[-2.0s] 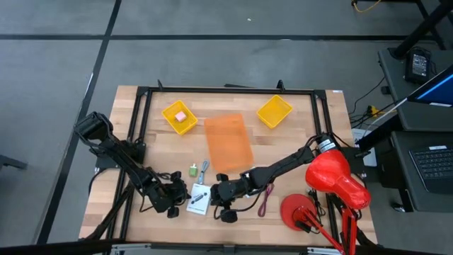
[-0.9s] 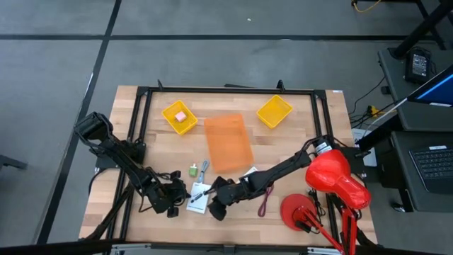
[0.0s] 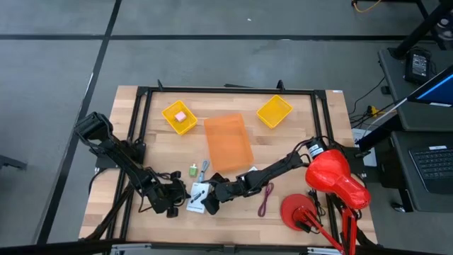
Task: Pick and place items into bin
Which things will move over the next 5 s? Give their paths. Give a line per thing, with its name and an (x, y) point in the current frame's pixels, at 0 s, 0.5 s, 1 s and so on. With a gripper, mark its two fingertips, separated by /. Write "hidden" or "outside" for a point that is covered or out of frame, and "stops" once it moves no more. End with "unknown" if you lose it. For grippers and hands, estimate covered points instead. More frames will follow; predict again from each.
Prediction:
white box with printed picture: (198, 198) (196, 198) (195, 198) (192, 198) (193, 190) (196, 173) (206, 155) (220, 146) (224, 146) (225, 147) (224, 143)
robot's left gripper: (190, 197)/(190, 197) (192, 202)/(192, 202) (194, 204)/(194, 204) (185, 202)/(185, 202) (182, 194)/(182, 194) (182, 194)/(182, 194) (182, 194)/(182, 194) (191, 179)/(191, 180) (201, 173)/(201, 173) stops
robot's right gripper: (202, 202)/(207, 197) (203, 198)/(205, 197) (203, 198)/(204, 197) (200, 198)/(201, 197) (202, 188)/(202, 187) (204, 171)/(204, 170) (214, 154)/(214, 153) (229, 145)/(230, 144) (231, 147)/(232, 146) stops

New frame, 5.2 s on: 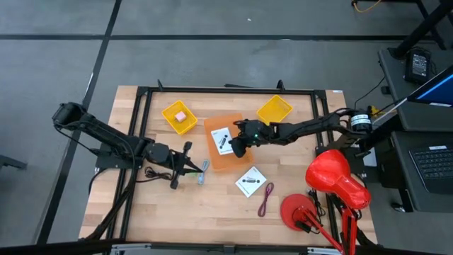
white box with printed picture: (224, 141) (223, 142) (224, 145) (226, 149) stops
robot's left gripper: (202, 172)/(202, 172) (202, 172)/(202, 172) (202, 172)/(202, 172) (202, 172)/(202, 172) (204, 162)/(204, 162) (204, 161)/(204, 161) (204, 158)/(204, 158) (205, 156)/(205, 156) (205, 155)/(205, 155) (205, 153)/(205, 153) (205, 150)/(205, 150)
robot's right gripper: (230, 142)/(230, 142) (230, 143)/(230, 142) (229, 144)/(231, 141) (227, 140)/(228, 138) (229, 131)/(229, 131) (236, 141)/(236, 141) (244, 146)/(244, 146) (255, 170)/(255, 170) (262, 182)/(262, 182) (264, 187)/(264, 187) (267, 189)/(267, 189)

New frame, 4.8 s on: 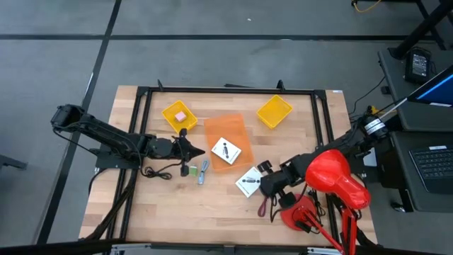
coiled maroon cable: (265, 200) (265, 200) (265, 200) (265, 200) (263, 196) (258, 189) (254, 182) (251, 161) (254, 137) (260, 119) (265, 110)
robot's left gripper: (205, 152)/(205, 152) (205, 150)/(205, 150) (205, 150)/(205, 150) (205, 150)/(205, 150) (205, 152)/(205, 152) (204, 156)/(204, 156) (203, 163)/(203, 163) (202, 167)/(202, 167) stops
robot's right gripper: (266, 189)/(266, 189) (269, 192)/(267, 190) (269, 197)/(264, 192) (271, 199)/(265, 194) (270, 198)/(270, 197) (267, 195)/(267, 195) (261, 179)/(261, 179) (258, 160)/(258, 160) (260, 136)/(260, 136) (266, 122)/(266, 122) (270, 117)/(270, 117)

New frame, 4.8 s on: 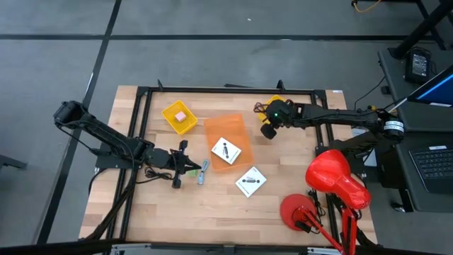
coiled maroon cable: (263, 111) (268, 108) (270, 109) (272, 110) stops
robot's right gripper: (269, 118)/(269, 118) (271, 115)/(271, 115) (274, 112)/(274, 112) (275, 110)/(275, 110) (275, 112)/(275, 112) (275, 111)/(275, 111) (276, 111)/(276, 111) (275, 111)/(278, 112) (270, 107)/(272, 107) (259, 105)/(259, 105) (247, 118)/(247, 118)

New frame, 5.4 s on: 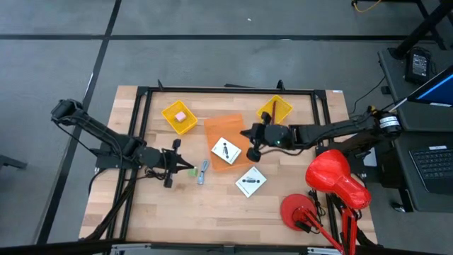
robot's left gripper: (194, 168)/(194, 168) (193, 172)/(193, 172) (191, 176)/(191, 176) (176, 171)/(176, 171) (166, 169)/(166, 173) (160, 168)/(160, 176) (155, 170)/(155, 178) (151, 171)/(152, 178) (152, 175)/(152, 179) (154, 178)/(153, 179) (156, 178)/(156, 179)
robot's right gripper: (241, 133)/(241, 133) (238, 151)/(238, 151) stops

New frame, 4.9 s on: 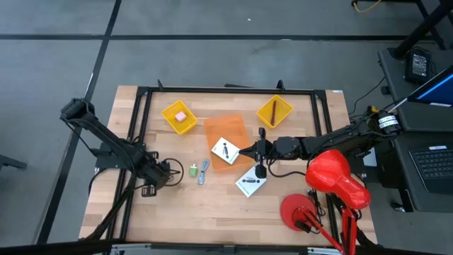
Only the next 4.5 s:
coiled black cable: (161, 175) (169, 174) (178, 161) (185, 156) (191, 151) (203, 149) (215, 148) (223, 146) stops
robot's left gripper: (157, 178)/(157, 180) (167, 177)/(166, 178) (179, 162)/(179, 164) (190, 162)/(189, 164) (194, 151)/(194, 153) (207, 149)/(207, 151) (216, 147)/(216, 149) (224, 145)/(224, 147) (226, 144)/(226, 146) (227, 149)/(227, 150)
robot's right gripper: (239, 152)/(239, 152) (239, 152)/(239, 152) (239, 152)/(239, 152) (239, 152)/(239, 152) (239, 152)/(239, 152) (238, 150)/(238, 150) (237, 150)/(237, 145) (235, 153)/(236, 144) (231, 157)/(231, 145) (224, 152)/(225, 141)

